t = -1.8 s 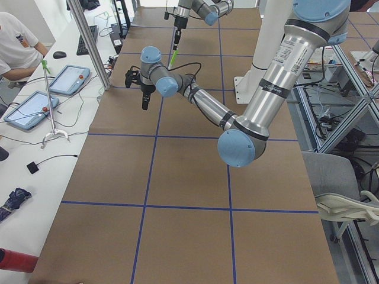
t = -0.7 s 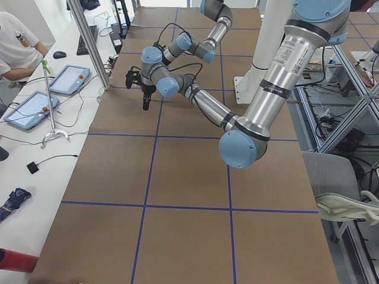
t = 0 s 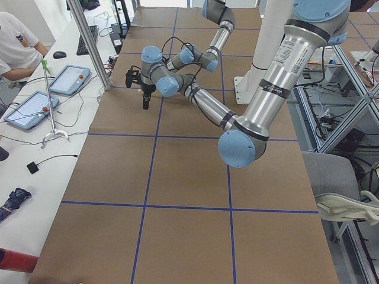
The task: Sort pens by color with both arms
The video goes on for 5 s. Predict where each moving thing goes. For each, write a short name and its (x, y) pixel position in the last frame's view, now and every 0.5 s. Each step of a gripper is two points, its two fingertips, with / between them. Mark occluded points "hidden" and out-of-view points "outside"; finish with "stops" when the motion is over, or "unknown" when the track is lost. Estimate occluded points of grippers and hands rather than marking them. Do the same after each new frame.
robot's left gripper: (145, 109)/(148, 95) (145, 108)/(148, 95) (145, 108)/(148, 95) (146, 109)/(148, 95) (157, 101)/(156, 88) (177, 91)/(174, 79) (190, 86)/(185, 75) (188, 84)/(182, 75) (186, 81)/(180, 75) (185, 81)/(180, 76) (188, 80)/(184, 76)
robot's right gripper: (151, 84)/(151, 82) (150, 83)/(150, 81) (150, 84)/(150, 82) (156, 82)/(157, 77) (162, 67)/(163, 61) (168, 51)/(169, 47) (171, 44)/(172, 40) stops

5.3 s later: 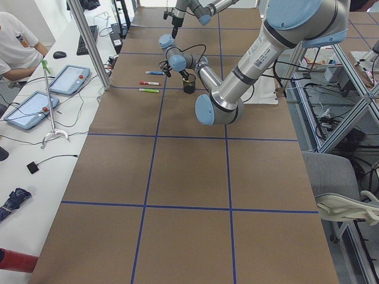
yellow marker pen: (189, 85) (189, 85) (189, 85) (189, 82) (174, 83) (159, 85) (145, 86) (142, 89) (139, 92) (139, 95) (141, 98)
robot's left gripper: (187, 80)/(186, 78) (187, 81)/(185, 79) (187, 81)/(185, 79) (184, 75)/(183, 73) (170, 64)/(168, 62) (150, 72)/(149, 69) (148, 84)/(148, 82) (144, 91)/(144, 88) (142, 92)/(142, 90) (144, 95)/(143, 90) (148, 90)/(148, 79)

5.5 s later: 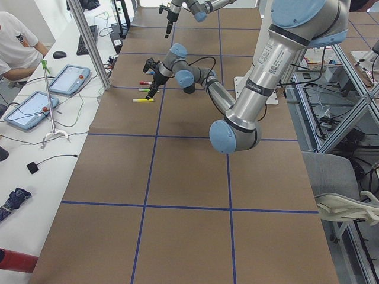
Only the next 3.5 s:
robot's left gripper: (147, 98)/(150, 89) (148, 130)/(155, 119) (159, 158)/(163, 143) (164, 172)/(170, 155) (167, 177)/(172, 160) stops
robot's right gripper: (167, 39)/(167, 34) (166, 28)/(166, 24) (170, 20)/(170, 16) (173, 19)/(173, 15) (174, 16)/(174, 12) (175, 16)/(174, 12) (176, 14)/(175, 9) (177, 13)/(175, 8)

